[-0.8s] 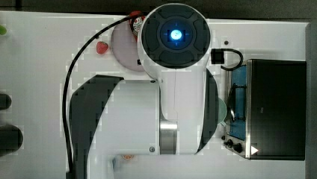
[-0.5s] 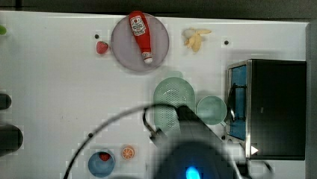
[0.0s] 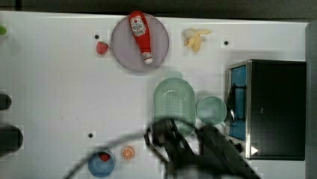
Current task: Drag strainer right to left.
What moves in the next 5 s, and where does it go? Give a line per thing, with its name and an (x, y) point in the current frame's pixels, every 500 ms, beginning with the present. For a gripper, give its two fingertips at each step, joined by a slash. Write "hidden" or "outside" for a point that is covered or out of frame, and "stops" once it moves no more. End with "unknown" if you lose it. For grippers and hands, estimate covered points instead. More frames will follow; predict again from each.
green oval strainer: (174, 107) (174, 107) (174, 107) (174, 108) (166, 109) (153, 111) (131, 109) (113, 108) (101, 109) (84, 112) (67, 114)
gripper: (199, 161)/(169, 127) (172, 120)/(158, 98) (165, 127)/(160, 106) (165, 113)/(163, 93) (154, 125)/(152, 105) (137, 123)/(136, 103) (114, 118)/(115, 98) (97, 118)/(97, 98) (84, 120)/(84, 100) (68, 123)/(69, 102) (64, 122)/(66, 102)

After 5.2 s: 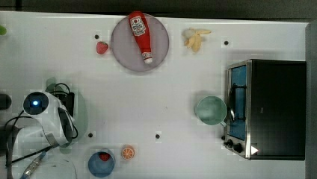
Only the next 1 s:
green oval strainer: (60, 115) (60, 113) (68, 114)
gripper: (62, 124)/(63, 104) (57, 126)/(57, 106) (72, 104)/(60, 81)

